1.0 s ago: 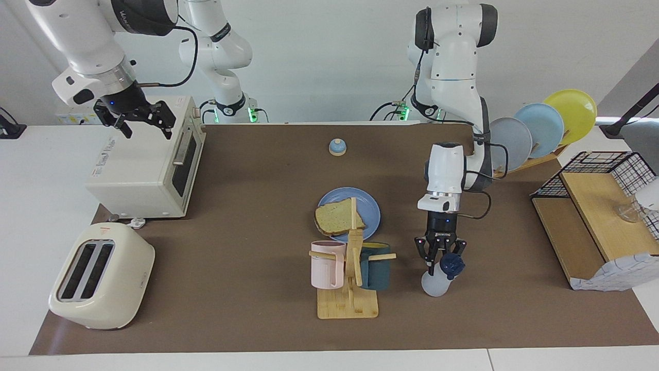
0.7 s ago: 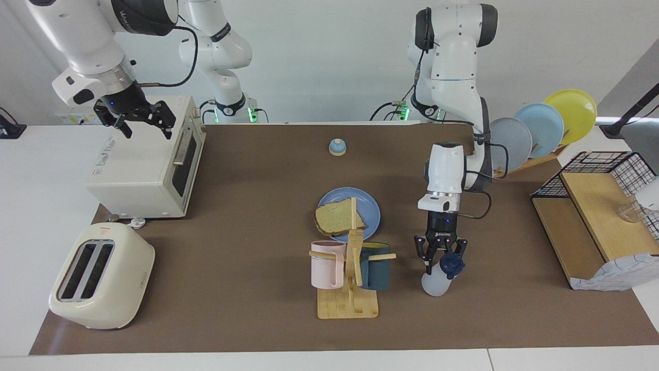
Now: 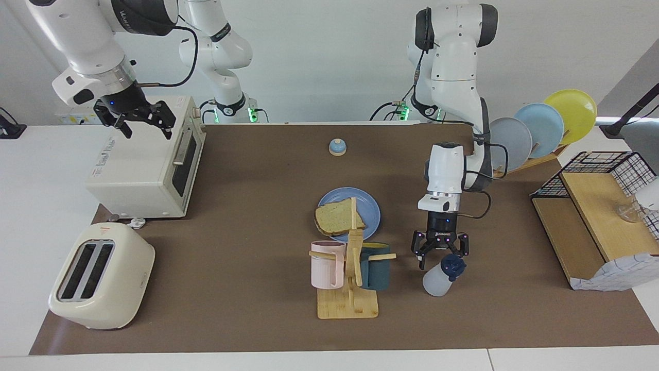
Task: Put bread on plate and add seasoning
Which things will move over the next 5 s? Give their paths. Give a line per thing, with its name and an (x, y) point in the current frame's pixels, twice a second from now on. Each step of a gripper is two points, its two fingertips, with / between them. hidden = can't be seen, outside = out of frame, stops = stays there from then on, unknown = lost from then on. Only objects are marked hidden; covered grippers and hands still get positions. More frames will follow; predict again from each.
robot's left gripper: (424, 270)/(455, 271) (426, 266)/(456, 266) (430, 246)/(459, 247) (429, 227)/(458, 227) (409, 208)/(439, 207) (413, 185)/(445, 182) (423, 172)/(457, 169) (454, 166)/(489, 163) (488, 149)/(525, 148) stops

